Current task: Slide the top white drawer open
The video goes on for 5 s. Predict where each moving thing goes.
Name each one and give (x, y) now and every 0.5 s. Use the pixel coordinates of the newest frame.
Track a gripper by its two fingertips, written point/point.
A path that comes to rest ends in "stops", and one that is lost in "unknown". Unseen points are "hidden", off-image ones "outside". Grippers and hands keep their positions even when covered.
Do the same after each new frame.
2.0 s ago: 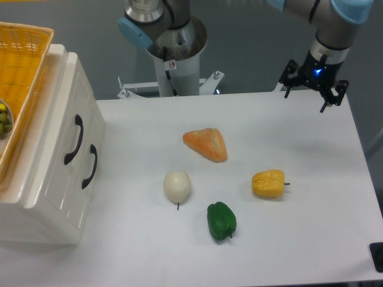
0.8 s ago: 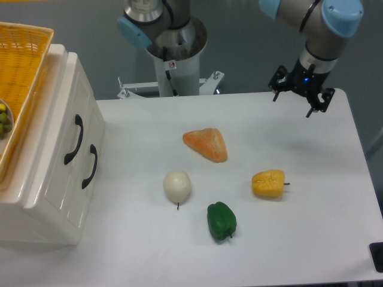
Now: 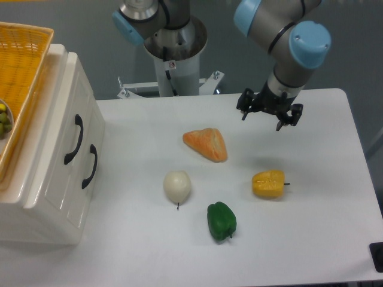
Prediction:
gripper: (277, 128)/(245, 118) (252, 137)/(220, 131) (223, 142)/(190, 140) (195, 148)/(161, 144) (160, 149)/(124, 147) (138, 147)/(102, 144) (127, 145)/(90, 141) (123, 146)/(87, 141) (118, 145)/(81, 139) stops

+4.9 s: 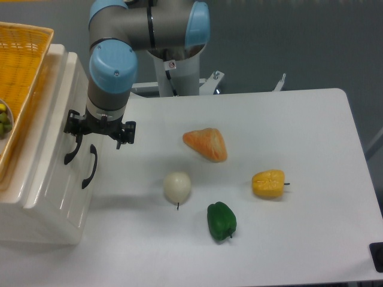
top white drawer: (25, 140) (25, 140) (25, 140) (25, 140) (25, 140) (26, 140) (31, 140) (40, 140) (51, 141) (64, 141) (75, 141)
gripper: (117, 145)/(80, 139) (114, 145)/(77, 139) (114, 145)/(77, 138) (113, 145)/(77, 139) (114, 147)/(78, 140) (115, 147)/(79, 140) (119, 148)/(83, 142) (127, 148)/(91, 143) (139, 149)/(103, 145) (153, 150)/(118, 147) (163, 149)/(128, 145)

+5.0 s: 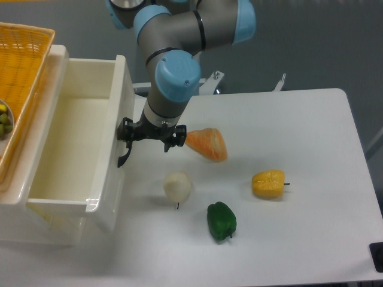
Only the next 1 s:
top white drawer: (75, 141) (85, 140) (86, 140)
gripper: (163, 149)/(128, 145) (176, 144)/(142, 139) (186, 140)/(152, 135)

